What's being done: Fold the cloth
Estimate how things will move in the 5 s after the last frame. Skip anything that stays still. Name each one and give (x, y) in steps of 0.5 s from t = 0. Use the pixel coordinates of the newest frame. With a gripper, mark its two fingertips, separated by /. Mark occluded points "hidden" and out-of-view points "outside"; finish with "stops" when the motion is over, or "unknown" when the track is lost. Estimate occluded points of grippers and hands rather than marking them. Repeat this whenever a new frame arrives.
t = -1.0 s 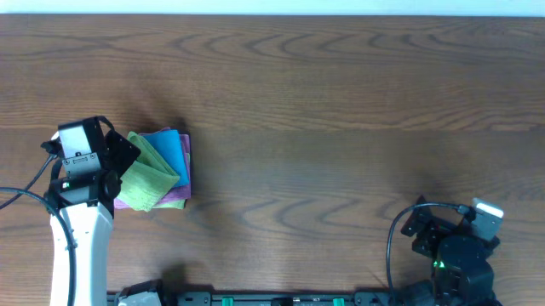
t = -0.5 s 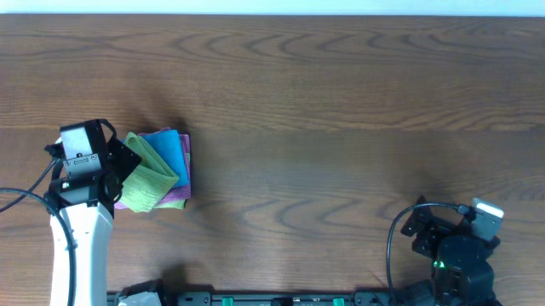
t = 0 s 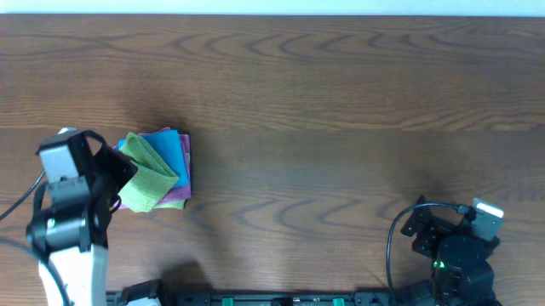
robot's left gripper: (115, 162)/(115, 161) (119, 189)/(153, 163) (139, 226)/(177, 205) (123, 191)/(171, 186) (138, 210)/(183, 212) (137, 220)/(180, 220) stops
robot's right gripper: (421, 197)/(469, 217) (421, 197)/(469, 217) (421, 197)/(469, 217) (421, 197)/(469, 217) (421, 197)/(469, 217) (421, 197)/(469, 217) (421, 197)/(469, 217) (421, 197)/(469, 217) (415, 203)/(463, 220) (385, 214)/(430, 216) (381, 215)/(424, 215)

